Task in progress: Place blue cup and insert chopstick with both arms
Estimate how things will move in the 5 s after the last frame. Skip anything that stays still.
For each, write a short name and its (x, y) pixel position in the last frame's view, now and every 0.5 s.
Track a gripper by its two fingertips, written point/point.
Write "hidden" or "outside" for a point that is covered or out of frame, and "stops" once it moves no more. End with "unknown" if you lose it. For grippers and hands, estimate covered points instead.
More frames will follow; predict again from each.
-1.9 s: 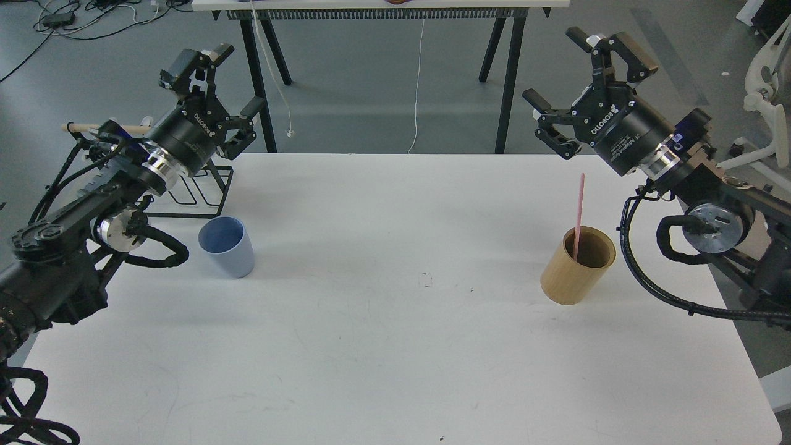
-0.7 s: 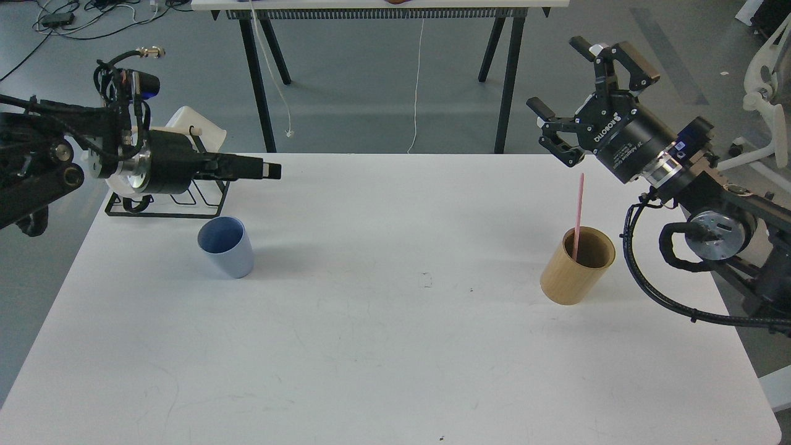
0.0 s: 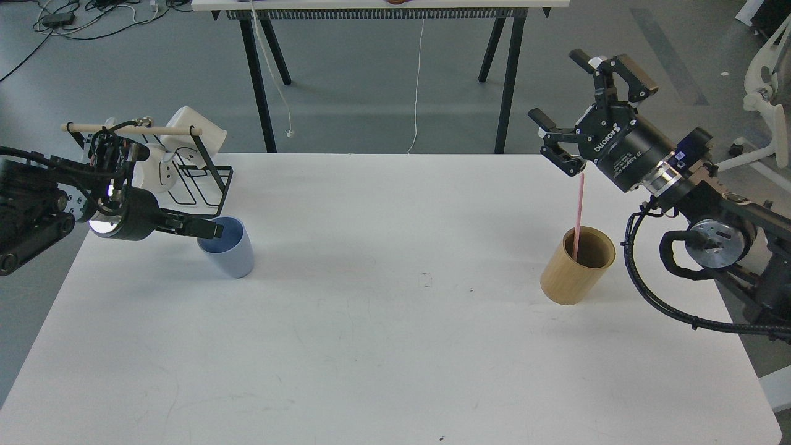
blue cup: (227, 247) (227, 247) (227, 247) (236, 241) (357, 176) (387, 206) (398, 232) (400, 248) (400, 255) stops
robot's left gripper: (214, 230)/(175, 221) (213, 233)/(185, 227) (207, 228)/(203, 227) (211, 225)/(211, 225) (322, 154)/(322, 154) (400, 201)/(400, 201) (372, 204)/(372, 204) (386, 226)/(386, 226) (389, 234)/(383, 228) (428, 225)/(396, 208) (384, 126)/(354, 140)
robot's right gripper: (572, 56)/(534, 110) (574, 60)/(536, 113) (578, 60)/(540, 113) (578, 60)/(540, 113) (649, 18)/(600, 74) (659, 17)/(609, 73) (664, 18)/(614, 74) (663, 27)/(614, 81) (660, 30)/(612, 85) (661, 24)/(613, 79) outside/(633, 35)

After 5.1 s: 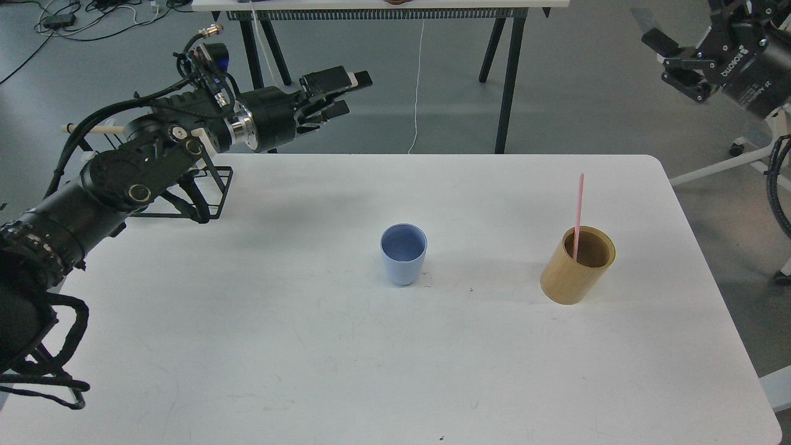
pink chopstick: (577, 229) (577, 229) (577, 229) (577, 229) (576, 230) (579, 233) (595, 196) (612, 156) (532, 133) (442, 168) (402, 196)
robot's left gripper: (371, 92)/(347, 116) outside outside/(251, 11) outside/(251, 28) outside/(254, 32) outside/(251, 32) outside/(256, 34) outside/(255, 41) (203, 54)/(236, 101) (199, 68)/(230, 114) (201, 71)/(233, 116)
robot's right gripper: outside/(647, 32) (693, 57)/(719, 72) (605, 164)/(634, 167) (560, 183)/(577, 185) (565, 181)/(576, 182) (578, 178)/(581, 178) (594, 157)/(594, 157) (634, 88)/(634, 88) (517, 62)/(517, 62) (407, 105)/(407, 105) (390, 142)/(391, 142)

